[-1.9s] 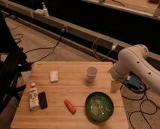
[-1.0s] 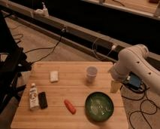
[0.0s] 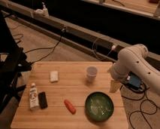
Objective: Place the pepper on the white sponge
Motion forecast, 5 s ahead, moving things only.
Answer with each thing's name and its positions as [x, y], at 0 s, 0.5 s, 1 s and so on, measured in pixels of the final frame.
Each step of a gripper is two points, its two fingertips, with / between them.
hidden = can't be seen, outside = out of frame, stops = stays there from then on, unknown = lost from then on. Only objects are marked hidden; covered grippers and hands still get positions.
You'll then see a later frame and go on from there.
red pepper: [70, 107] [70, 107] [70, 107] [70, 107] [70, 107] [70, 107] [70, 107] [70, 107] [70, 105] [70, 104] [65, 88]
robot's right gripper: [111, 92]/[108, 74] [100, 88]/[100, 71] [86, 89]/[87, 72] [75, 100]/[75, 82] [75, 100]/[75, 83] [71, 108]/[72, 92] [71, 112]/[72, 96] [68, 115]/[70, 100] [67, 112]/[68, 107] [68, 108]/[68, 107] [62, 87]/[63, 87]

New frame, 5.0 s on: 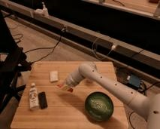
red pepper: [65, 88] [64, 80] [63, 77] [58, 74] [49, 70] [51, 71] [54, 73] [55, 74] stops
robot's right gripper: [62, 87]/[63, 87] [61, 81]/[61, 80] [61, 80]/[61, 79] [56, 73]/[56, 72] [46, 70]/[47, 69] [46, 70]/[46, 69] [52, 73]/[52, 72] [52, 75]/[53, 73] [51, 79]/[53, 71] [51, 79]/[54, 69] [52, 77]/[55, 66]

